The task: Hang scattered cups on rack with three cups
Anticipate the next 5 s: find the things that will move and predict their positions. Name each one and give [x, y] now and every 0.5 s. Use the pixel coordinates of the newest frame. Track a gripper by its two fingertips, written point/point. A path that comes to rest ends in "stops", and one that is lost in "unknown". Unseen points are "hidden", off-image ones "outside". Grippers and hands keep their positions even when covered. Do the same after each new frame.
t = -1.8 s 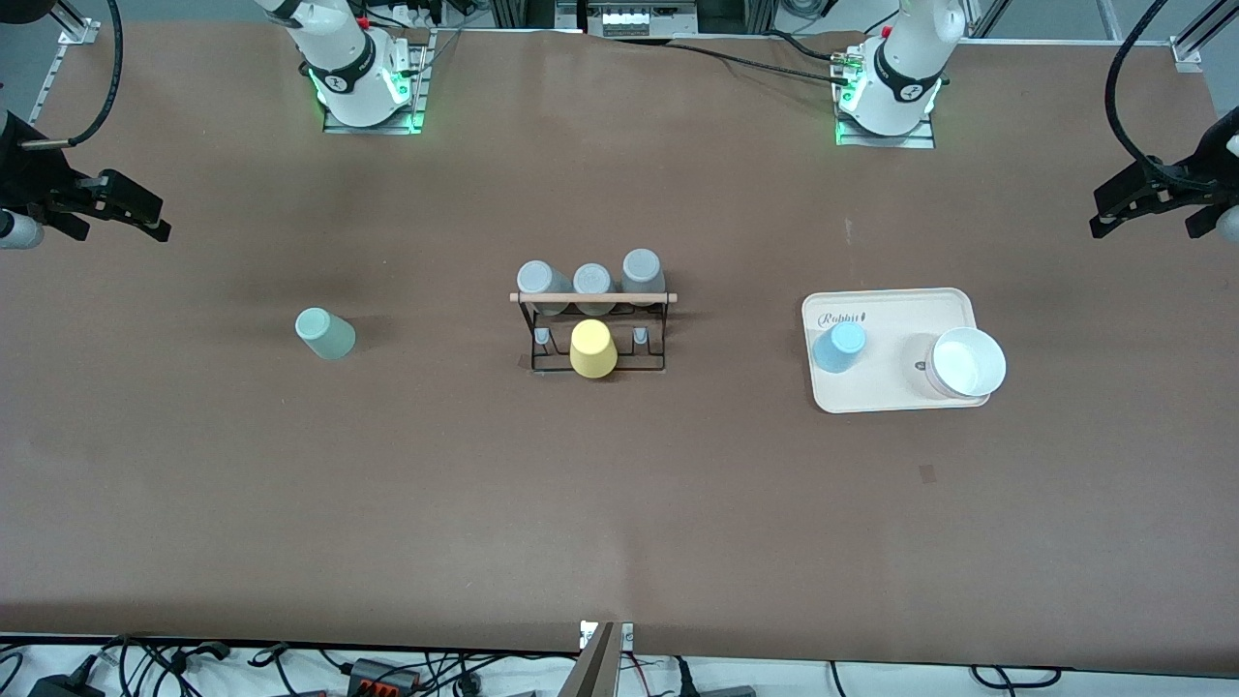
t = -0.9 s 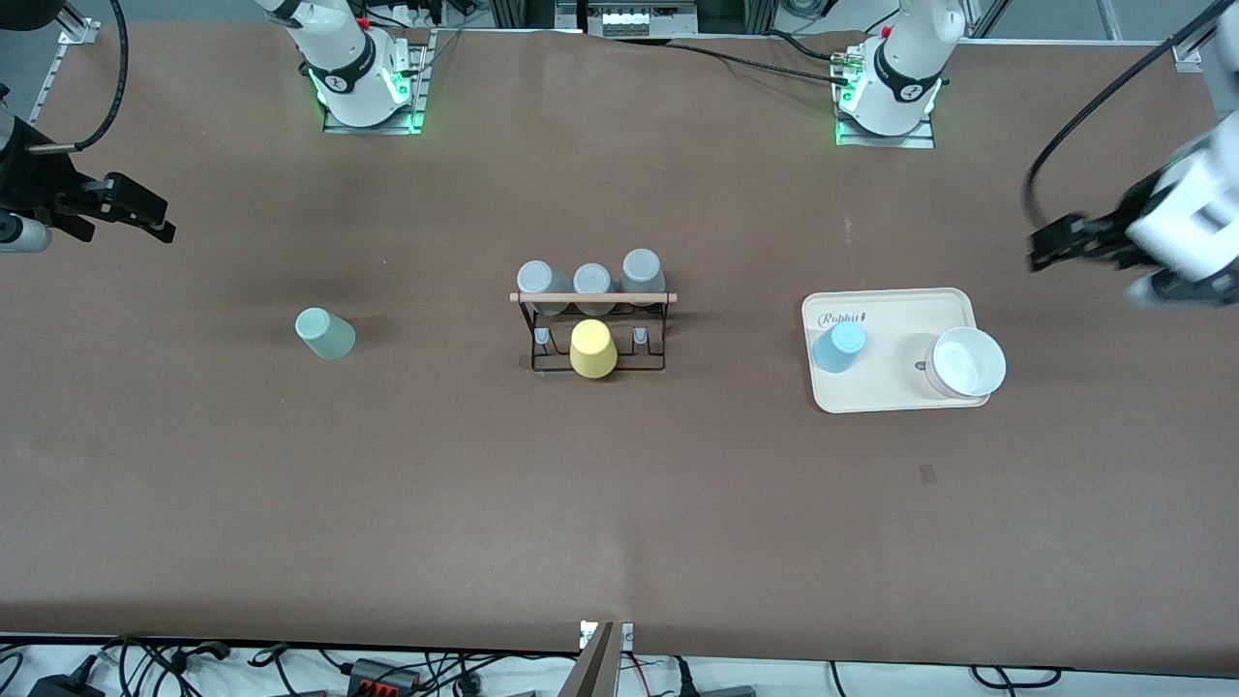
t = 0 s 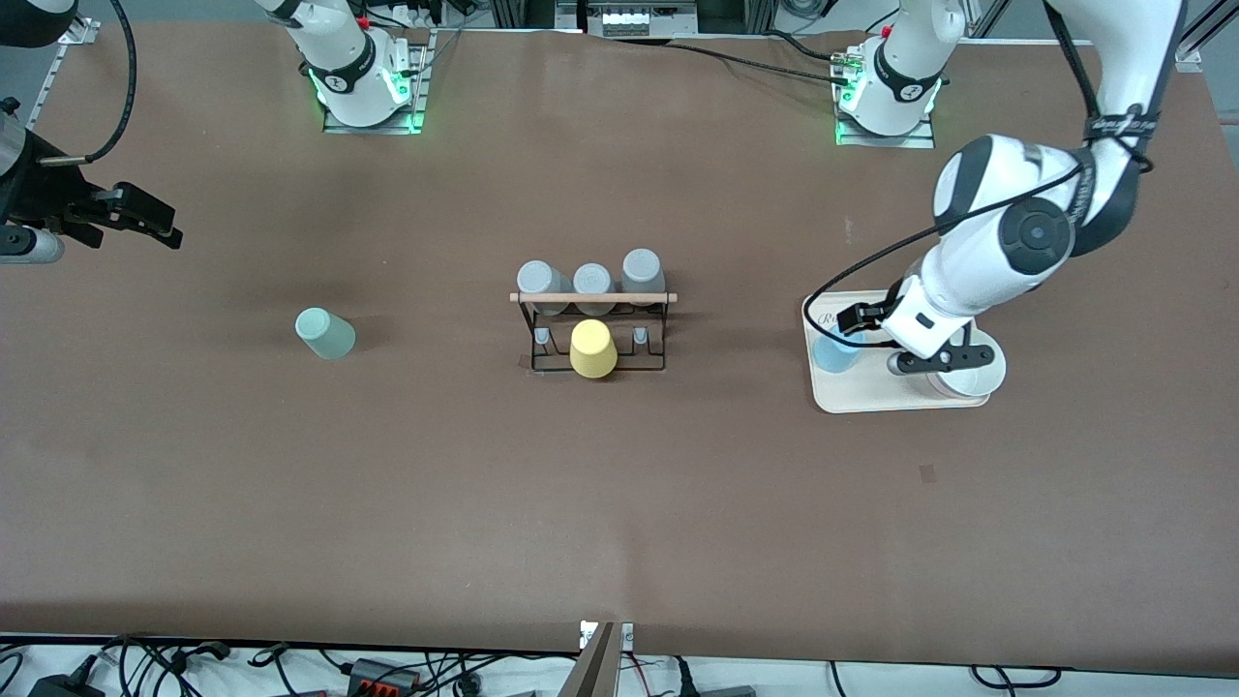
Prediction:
light blue cup: [838, 347] [838, 347] [838, 347] [836, 350] [825, 364] [782, 365] [704, 351] [660, 341] hidden hidden hidden
robot's left gripper: [849, 331]/[905, 326] [832, 333]/[884, 327] [826, 344]/[876, 337] [826, 343]/[860, 338] [833, 360]/[870, 354] [770, 360]/[807, 345] [681, 345]/[716, 324] [634, 332]/[668, 310] [626, 330]/[659, 309] [622, 339]/[653, 318] [622, 340]/[654, 319]

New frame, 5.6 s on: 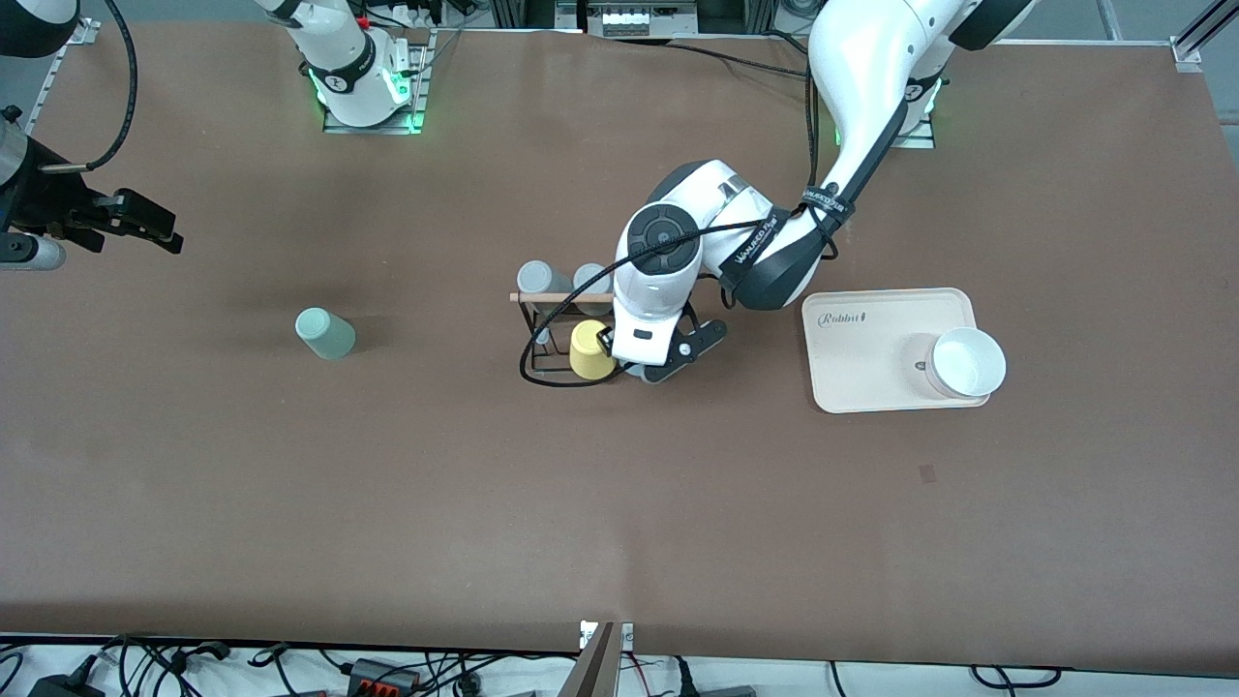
robot's left gripper: [620, 346]/[659, 320] [666, 351]/[709, 324] [807, 349]/[869, 321] [930, 321]/[1000, 302] [1033, 270]/[1115, 263] [1112, 228]/[1203, 224] [1102, 227]/[1190, 225] [1109, 217]/[1199, 214] [1114, 209]/[1205, 206] [1102, 205]/[1190, 204] [1097, 205]/[1184, 205]
robot's right gripper: [104, 245]/[176, 247] [111, 250]/[182, 252] [139, 273]/[207, 274] [171, 301]/[238, 300] [238, 332]/[300, 330] [254, 331]/[309, 332] [270, 334]/[323, 335] [283, 333]/[333, 336] [289, 329]/[338, 333] [298, 333]/[333, 336] [305, 339]/[345, 339]

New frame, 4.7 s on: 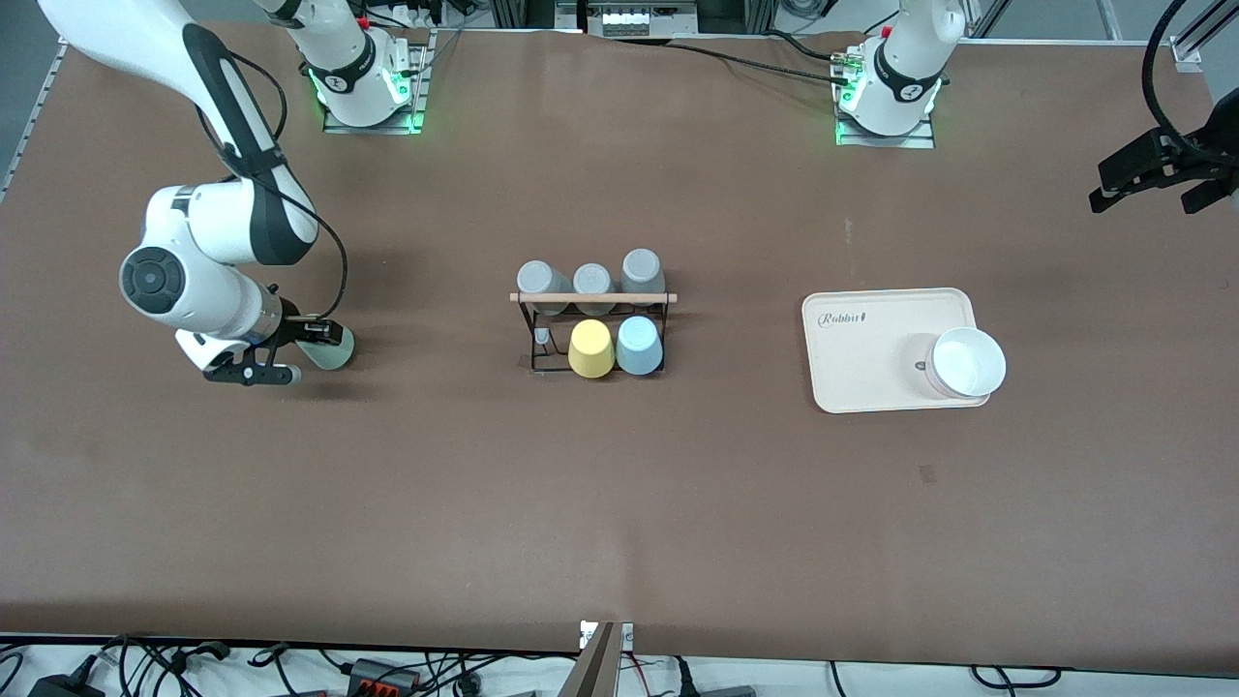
mint green cup: [323, 343] [362, 339] [467, 333] [507, 332] [535, 334] [544, 341] stops
robot's right gripper: [297, 338]/[333, 340] [329, 333]/[371, 336] [439, 321]/[480, 332] [490, 322]/[530, 332] [506, 322]/[546, 331] [515, 331]/[554, 341] [518, 337]/[555, 348] [511, 338]/[559, 353] [476, 358]/[531, 379] [323, 362]/[386, 377] [129, 351]/[200, 355]

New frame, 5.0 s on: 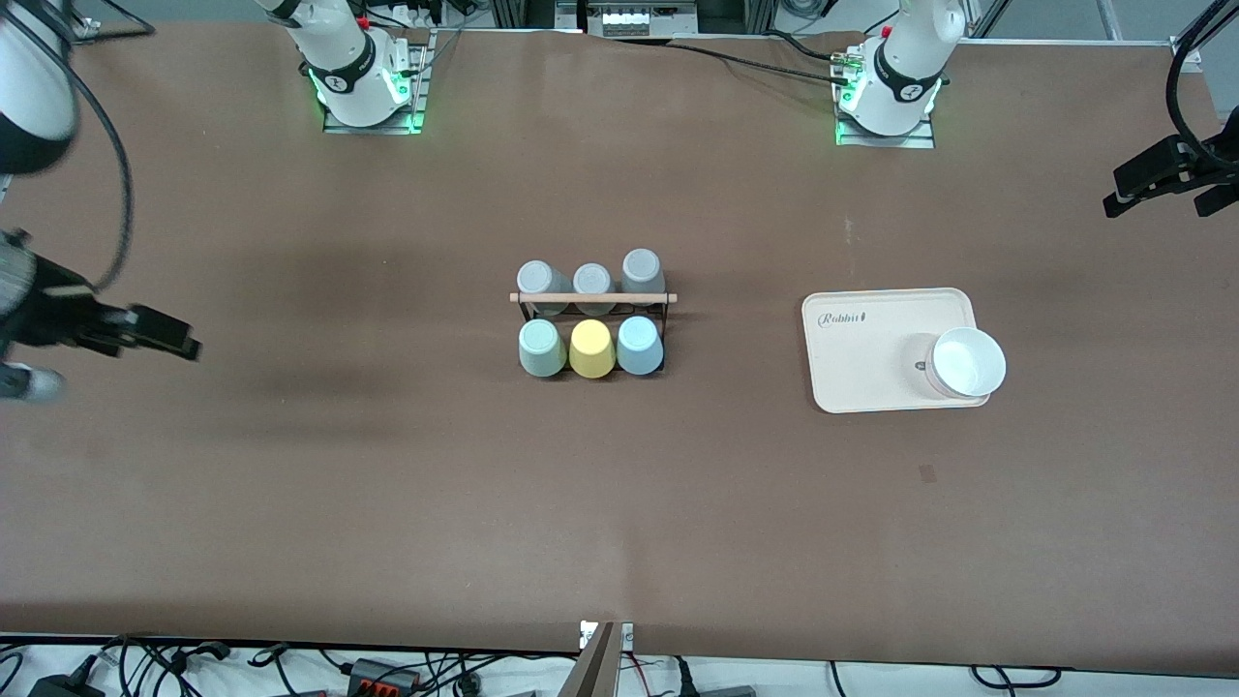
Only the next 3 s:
robot's right gripper: [122, 348]/[194, 352] [35, 319]/[116, 319] [62, 279]/[141, 279] [82, 252]/[159, 252] stops

